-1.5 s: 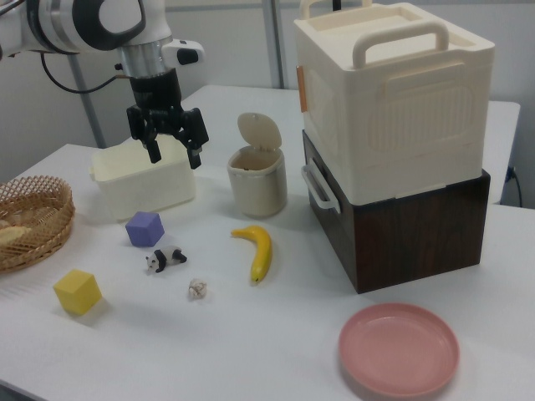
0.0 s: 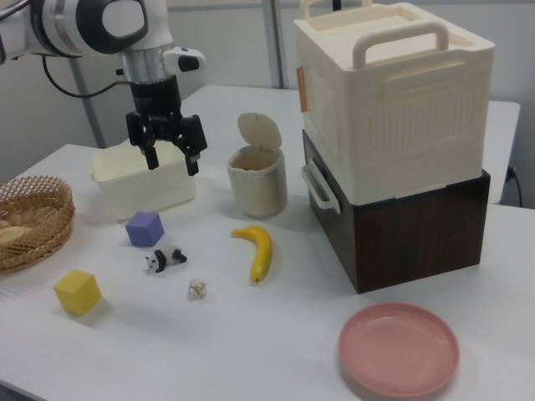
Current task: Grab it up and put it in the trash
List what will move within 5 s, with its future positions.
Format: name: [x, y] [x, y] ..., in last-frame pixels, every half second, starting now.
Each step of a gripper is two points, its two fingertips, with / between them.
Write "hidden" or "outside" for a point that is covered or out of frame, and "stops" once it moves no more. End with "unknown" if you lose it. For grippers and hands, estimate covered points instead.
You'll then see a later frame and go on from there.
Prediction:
crumpled white paper ball: [197, 289] [197, 289] [197, 289] [197, 289] [197, 289] [197, 289] [197, 287] [197, 257] [197, 228] [207, 184] [230, 155]
gripper: [193, 174]/[157, 169] [194, 178]/[157, 173] [196, 194]/[159, 189] [199, 227]/[163, 221] [199, 265]/[165, 261] [209, 288]/[181, 286] [205, 292]/[193, 291] [203, 283]/[198, 283] [204, 235]/[200, 235] [196, 180]/[193, 180] [233, 151]/[230, 150]

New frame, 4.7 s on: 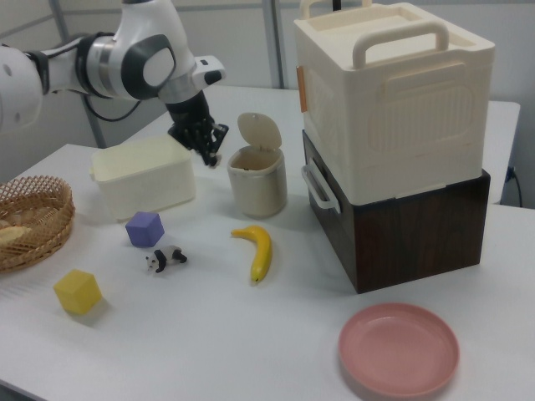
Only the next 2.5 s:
crumpled white paper ball: [214, 161] [243, 150] hidden hidden hidden hidden
gripper: [215, 163]/[212, 163] [247, 146]/[243, 146] [257, 155]/[244, 153] [255, 144]/[227, 138] [203, 149]/[175, 144] [183, 162]/[151, 157]

